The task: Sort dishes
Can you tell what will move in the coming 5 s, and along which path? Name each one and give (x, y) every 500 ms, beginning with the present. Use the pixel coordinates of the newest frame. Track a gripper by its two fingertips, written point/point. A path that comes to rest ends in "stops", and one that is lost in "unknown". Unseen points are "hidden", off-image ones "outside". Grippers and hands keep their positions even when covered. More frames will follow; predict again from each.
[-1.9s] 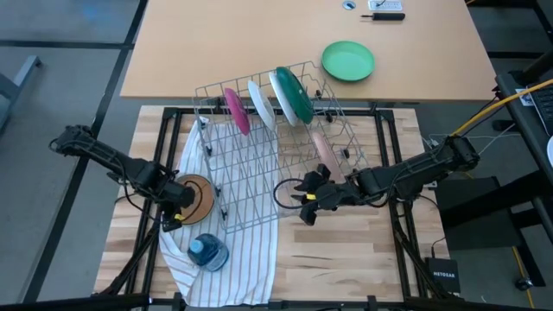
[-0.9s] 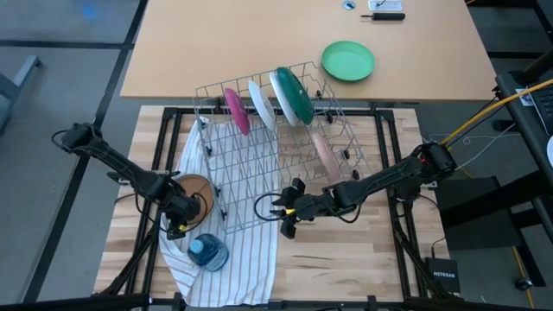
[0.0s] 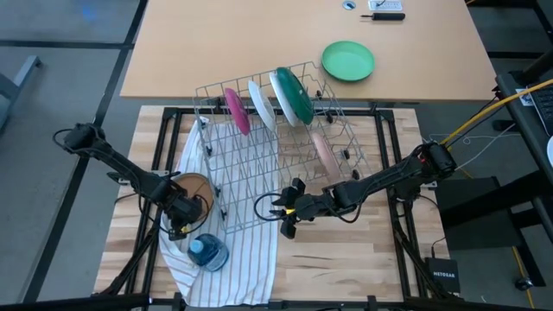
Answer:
brown plate: (188, 198) (186, 203) (185, 204) (185, 204) (186, 204) (186, 204) (182, 207) (177, 211) (168, 203) (172, 166) (199, 139)
robot's left gripper: (185, 224)/(185, 225) (182, 226)/(182, 226) (182, 227)/(182, 227) (189, 230)/(189, 231) (188, 233)/(188, 233) (190, 231)/(190, 231) (183, 227)/(183, 227) (176, 229)/(176, 229) (159, 219)/(159, 219) (161, 181)/(161, 181) (187, 156)/(187, 156)

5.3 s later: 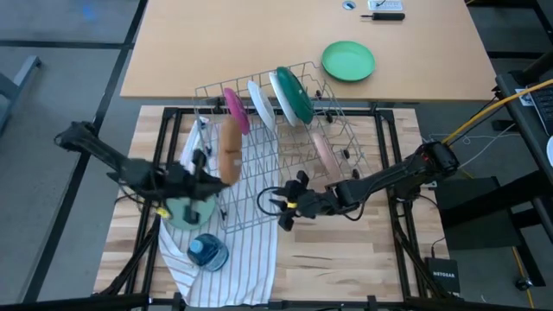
brown plate: (230, 151) (252, 162) (259, 164) (260, 166) (260, 167) (260, 169) (260, 171) (259, 175) (258, 178) (258, 181) (259, 183)
robot's left gripper: (226, 181)/(226, 181) (261, 192)/(261, 192) (270, 188)/(270, 188) (274, 189)/(274, 189) (272, 188)/(272, 188) (272, 191)/(272, 191) (272, 194)/(272, 194) (270, 198)/(270, 198) (270, 199)/(271, 201) (268, 200)/(271, 206) (262, 203)/(265, 211)
robot's right gripper: (270, 200)/(273, 194) (277, 174)/(282, 167) (278, 170)/(283, 164) (278, 171)/(283, 164) (278, 170)/(283, 164) (279, 164)/(284, 158) (274, 171)/(278, 164) (267, 177)/(271, 170) (265, 183)/(269, 176) stops

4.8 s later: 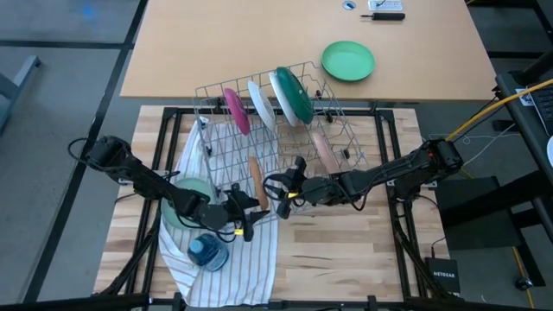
robot's left gripper: (267, 203)/(271, 211) (256, 199)/(259, 207) (243, 185)/(244, 194) (208, 191)/(207, 199) (192, 218)/(191, 226) (186, 226)/(184, 234) (188, 224)/(187, 232) (191, 226)/(191, 234) (189, 225)/(190, 228) (186, 225)/(186, 225) (181, 221)/(181, 221)
robot's right gripper: (265, 185)/(268, 177) (266, 185)/(269, 177) (262, 186)/(265, 179) (259, 189)/(262, 183) (258, 191)/(261, 184) (252, 192)/(255, 184) (254, 193)/(256, 185) (254, 199)/(256, 191) (254, 199)/(257, 191) (255, 197)/(257, 189) (264, 191)/(267, 183)

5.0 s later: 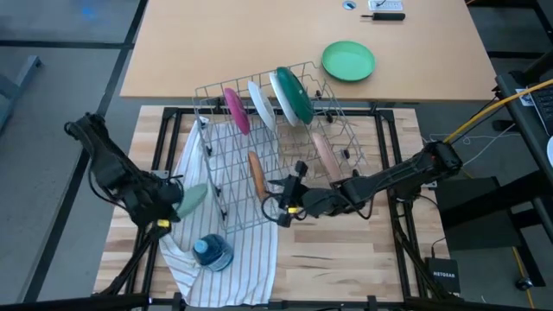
pale green plate: (185, 204) (213, 186) (240, 168) (265, 153) (274, 150) (283, 147) (290, 146) (291, 153) (289, 157) (288, 162) (288, 166)
robot's left gripper: (181, 221)/(181, 221) (177, 188)/(177, 188) (190, 156)/(190, 156) (263, 186)/(263, 186) (301, 186)/(301, 186) (305, 172)/(305, 172) (299, 167)/(299, 167) (302, 171)/(302, 171) (299, 170)/(299, 170) (297, 176)/(297, 177) (295, 175)/(298, 176)
robot's right gripper: (264, 191)/(267, 183) (273, 189)/(277, 180) (282, 170)/(288, 164) (292, 161)/(299, 155) (317, 169)/(324, 163) (318, 177)/(325, 171) (320, 184)/(327, 177) stops

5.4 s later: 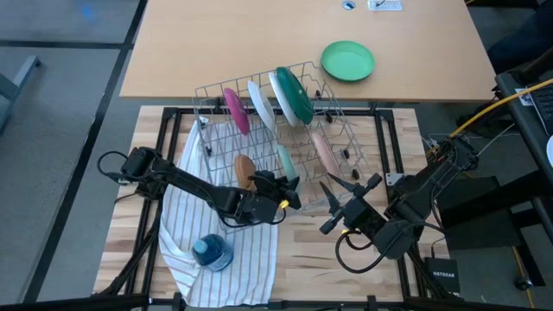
pale green plate: (289, 170) (286, 181) (283, 189) (280, 191) (280, 191) (279, 191) (279, 191) (282, 190) (284, 180) (282, 168) (280, 164)
robot's left gripper: (294, 175)/(299, 178) (287, 172)/(293, 177) (284, 168)/(291, 172) (287, 179)/(292, 185) (263, 181)/(268, 186) (264, 185)/(269, 189) (268, 190)/(273, 194) (277, 191)/(278, 192) (283, 179)/(283, 179) (280, 164)/(280, 164) (282, 160)/(283, 160)
robot's right gripper: (321, 181)/(328, 174) (325, 176)/(333, 169) (324, 178)/(330, 170) (323, 178)/(330, 170) (321, 182)/(327, 174) (318, 186)/(324, 177) (318, 187)/(324, 178) (318, 187)/(323, 178) (318, 187)/(324, 178) (328, 173)/(335, 166) (328, 173)/(336, 165)

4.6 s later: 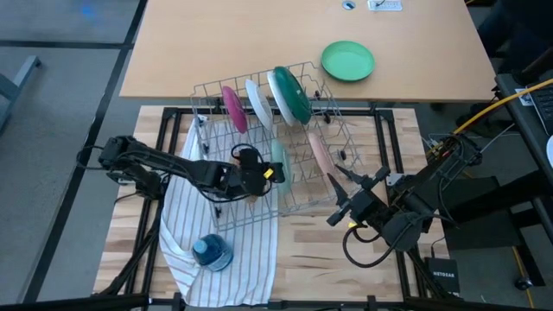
robot's left gripper: (281, 163)/(281, 163) (282, 160)/(283, 160) (283, 162)/(284, 162) (285, 173)/(286, 173) (285, 179)/(286, 180) (285, 178)/(286, 179) (282, 180)/(288, 184) (275, 174)/(282, 179) (247, 171)/(251, 178) (218, 159)/(222, 168) (214, 181)/(216, 190)
robot's right gripper: (328, 173)/(336, 165) (328, 173)/(336, 165) (328, 173)/(335, 166) (328, 174)/(335, 166) (328, 173)/(335, 166) (328, 174)/(335, 166) (328, 173)/(335, 166) (328, 173)/(335, 166) (346, 174)/(353, 165) (359, 176)/(362, 169) (349, 191)/(352, 185)

